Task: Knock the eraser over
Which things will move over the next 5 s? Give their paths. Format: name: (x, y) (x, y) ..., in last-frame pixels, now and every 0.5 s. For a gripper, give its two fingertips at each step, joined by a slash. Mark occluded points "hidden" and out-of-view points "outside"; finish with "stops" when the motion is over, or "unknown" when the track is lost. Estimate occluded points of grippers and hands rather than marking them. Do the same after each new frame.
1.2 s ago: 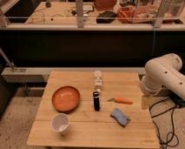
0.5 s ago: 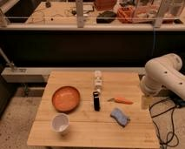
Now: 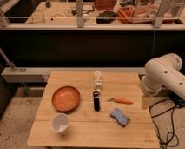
robot's right gripper: (143, 107)/(137, 86) (142, 106)/(137, 88) (137, 105)/(132, 89) (132, 99)/(130, 94) (126, 98)/(125, 96) (121, 100)/(120, 98) (118, 103)/(118, 101) (114, 105)/(114, 103) (110, 107)/(109, 105) (106, 107)/(105, 106) (102, 107)/(101, 105)

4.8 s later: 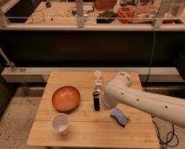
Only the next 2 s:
robot's right gripper: (103, 107)/(102, 106) (100, 106)/(99, 105) (98, 106)/(97, 104) (96, 105)/(96, 104) (96, 104)/(95, 103)

